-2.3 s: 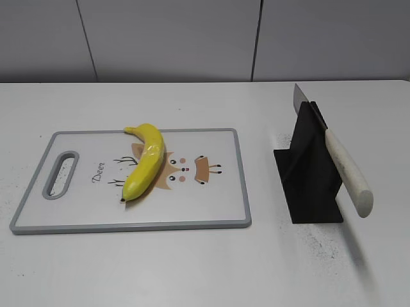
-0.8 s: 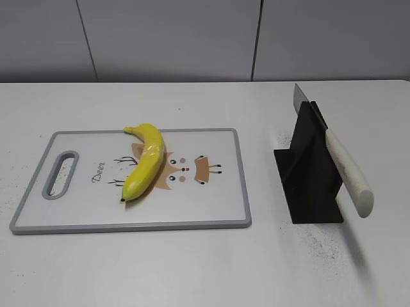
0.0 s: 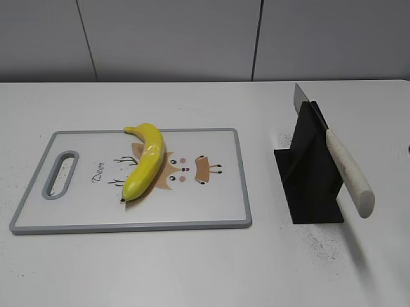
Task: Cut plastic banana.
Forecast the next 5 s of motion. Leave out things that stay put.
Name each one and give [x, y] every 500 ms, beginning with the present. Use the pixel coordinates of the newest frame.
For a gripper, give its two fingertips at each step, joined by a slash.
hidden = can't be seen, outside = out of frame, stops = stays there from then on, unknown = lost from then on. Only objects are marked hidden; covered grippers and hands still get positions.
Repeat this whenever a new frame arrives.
white-handled kitchen knife: [333, 150] [333, 150] [333, 150] [335, 146] [338, 141] [335, 115] [322, 52] [286, 38] [239, 64] [205, 91] [181, 93]
robot's left gripper: outside outside outside outside outside outside outside outside outside [74, 38]/[74, 75] [106, 82]/[105, 107]
robot's right gripper: outside [348, 159]/[395, 150] [320, 183]/[365, 175] [329, 198]/[365, 193] [339, 202]/[352, 201] [349, 159]/[364, 158] [353, 79]/[367, 77] [338, 63]/[344, 55] [301, 77]/[301, 68] [261, 99]/[259, 92] [243, 98]/[242, 91]

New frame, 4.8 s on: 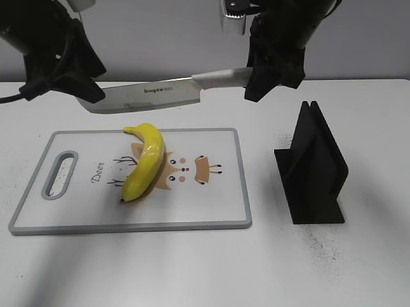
white-handled kitchen knife: [184, 89] [176, 97] [175, 105] [177, 130] [179, 123] [178, 99] [179, 91] [209, 56] [260, 57] [315, 76] [360, 93]
robot's left gripper: [103, 71]/[101, 103] [109, 94]/[109, 98] [112, 107]/[112, 107] [125, 136]/[125, 136] [126, 129]/[126, 130] [115, 95]/[115, 96] [115, 80]/[118, 111] [65, 49]/[94, 65] outside/[13, 103] outside outside
robot's right gripper: [247, 98]/[245, 90] [234, 107]/[233, 100] [227, 103]/[226, 95] [229, 154]/[228, 148] [231, 138]/[231, 132] [235, 103]/[235, 96] [235, 102]/[234, 95] [247, 73]/[250, 67] [287, 35]/[296, 31] [351, 77]/[364, 75] [377, 140]/[391, 139]

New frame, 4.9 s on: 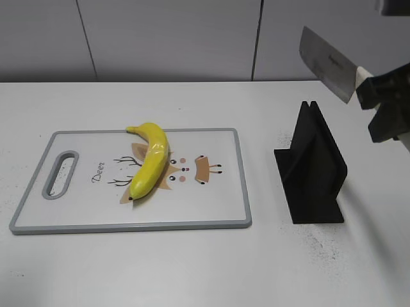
white-handled kitchen knife: [361, 91] [356, 101] [354, 102] [348, 112] [344, 118] [349, 112] [342, 124] [338, 137] [332, 147] stops
robot's right gripper: [377, 132]/[391, 131] [367, 143]/[382, 143] [366, 143]/[380, 143] [352, 159]/[366, 159] [345, 167]/[359, 167] [354, 155]/[367, 155] [345, 169]/[358, 169] [341, 176]/[359, 176] [329, 169]/[379, 166] [403, 191]/outside outside

